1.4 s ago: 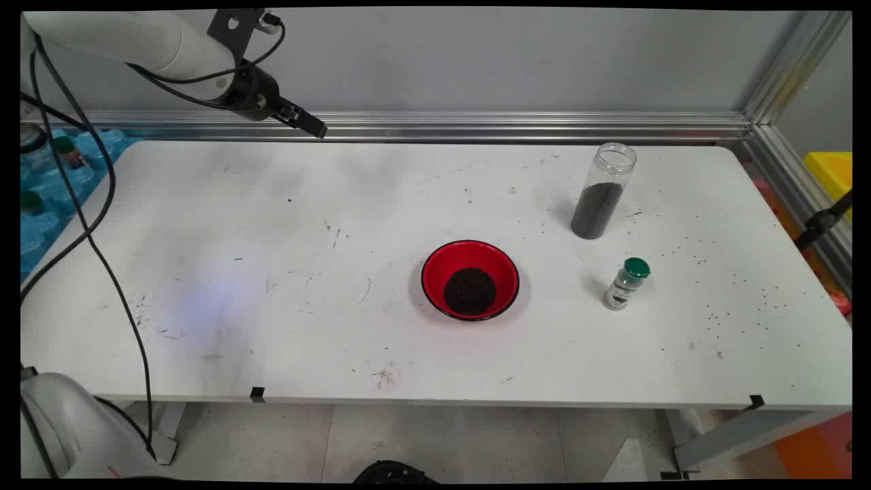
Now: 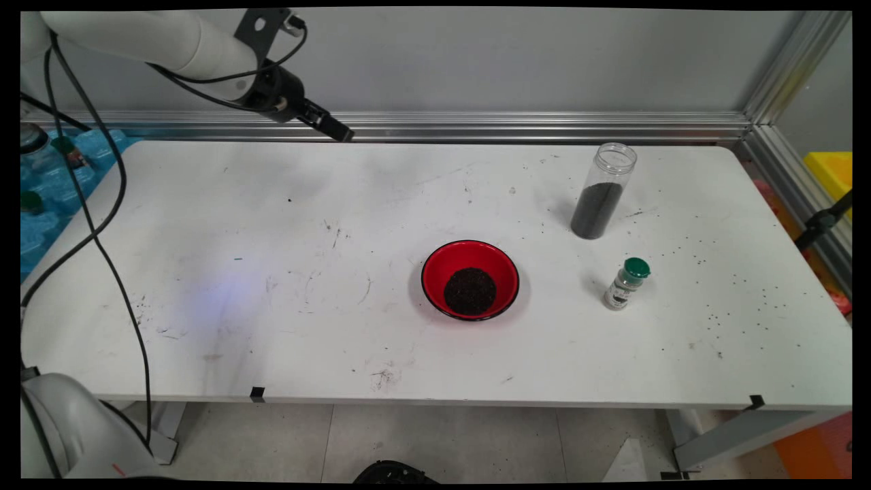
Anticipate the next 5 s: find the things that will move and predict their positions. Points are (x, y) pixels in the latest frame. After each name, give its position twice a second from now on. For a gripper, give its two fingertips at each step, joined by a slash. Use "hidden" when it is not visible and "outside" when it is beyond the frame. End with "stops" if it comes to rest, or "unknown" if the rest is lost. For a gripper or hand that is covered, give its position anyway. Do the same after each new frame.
black two-finger gripper: (351, 137)/(346, 131) (384, 149)/(374, 131) (417, 160)/(403, 131) (449, 173)/(434, 136) (480, 187)/(469, 148) (510, 195)/(501, 156) (539, 200)/(529, 163) (560, 210)/(550, 173) (576, 220)/(568, 185) (594, 226)/(585, 192) (602, 225)/(594, 197)

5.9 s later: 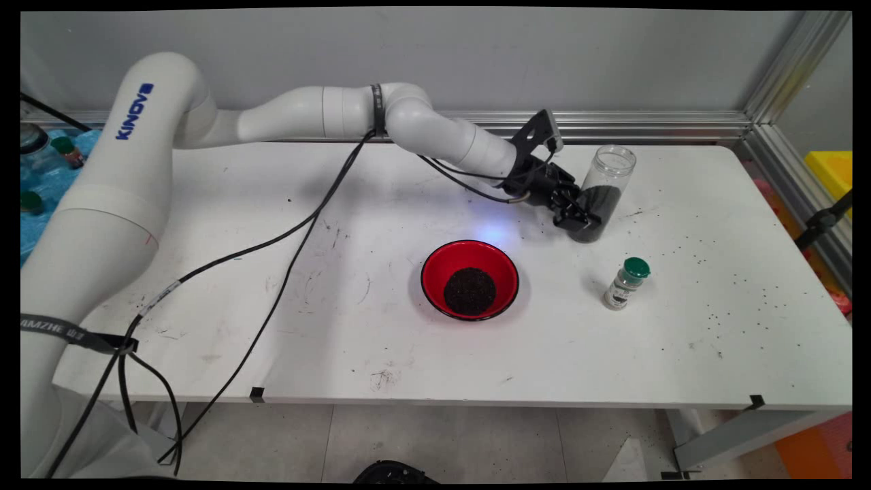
clear jar of dark seeds: (602, 193) (605, 171) (587, 151) (560, 132) (534, 123) (509, 120) (505, 117) (502, 130) (495, 156) (488, 182) (483, 194)
black two-finger gripper: (599, 223)/(591, 199) (601, 204)/(594, 177) (583, 186)/(577, 158) (555, 168)/(549, 139) (528, 160)/(524, 131) (503, 157)/(498, 127) (497, 152)/(494, 120) (490, 160)/(491, 122) (480, 176)/(489, 140) (470, 192)/(486, 157) (465, 196)/(488, 168)

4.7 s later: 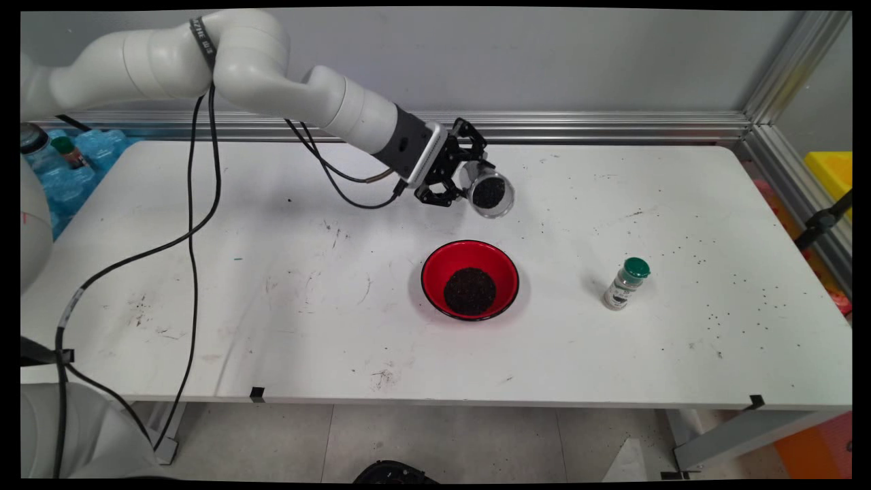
black two-finger gripper: (468, 195)/(486, 162) (464, 196)/(488, 170) (464, 191)/(487, 171) (466, 184)/(488, 169) (469, 176)/(491, 166) (474, 170)/(496, 162) (479, 165)/(500, 159) (482, 160)/(504, 155) (485, 156)/(506, 152) stops

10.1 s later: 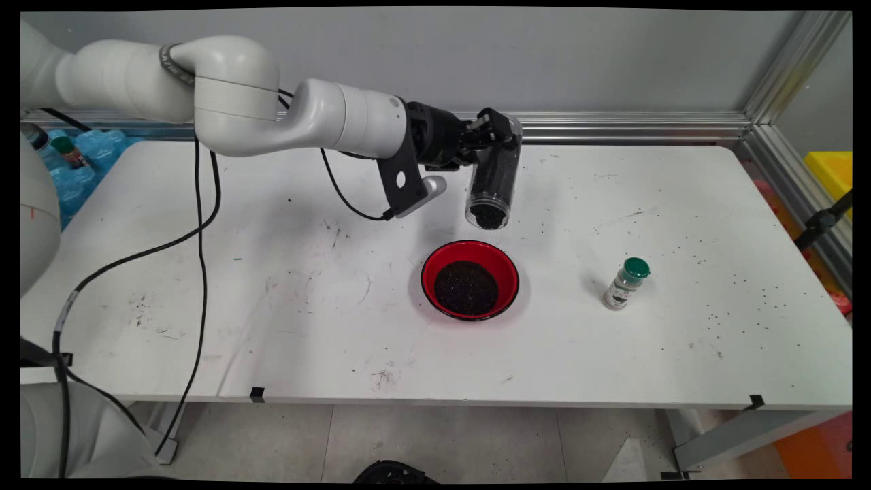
clear jar of dark seeds: (495, 171) (497, 171) (502, 166) (511, 152) (528, 141) (548, 132) (566, 131) (583, 134) (597, 143) (610, 155) (618, 170)
black two-finger gripper: (489, 151)/(513, 137) (485, 155)/(510, 134) (485, 156)/(509, 127) (490, 158)/(512, 123) (508, 160)/(522, 122) (530, 160)/(535, 122) (552, 164)/(551, 128) (574, 169)/(569, 137) (591, 178)/(584, 148) (605, 189)/(598, 160) (615, 201)/(607, 174)

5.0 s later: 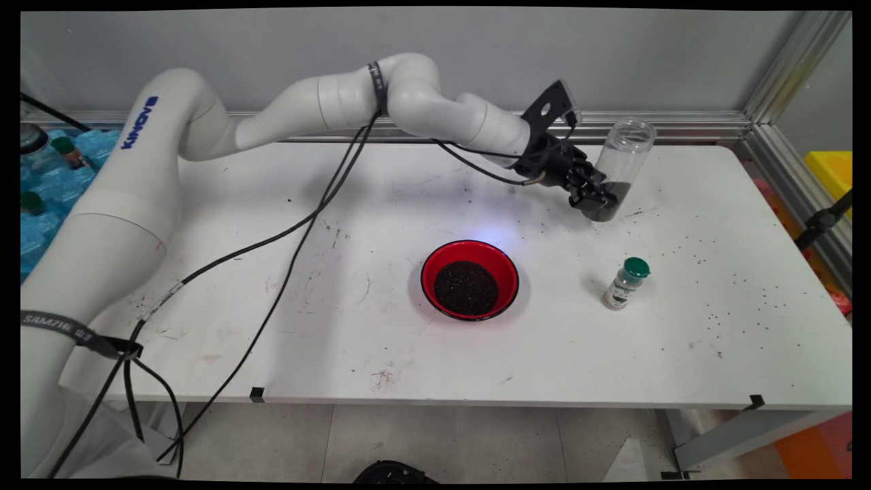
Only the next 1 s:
clear jar of dark seeds: (618, 170) (614, 179) (610, 188)
black two-finger gripper: (615, 201)/(607, 174) (613, 212)/(604, 183) (611, 222)/(601, 191)

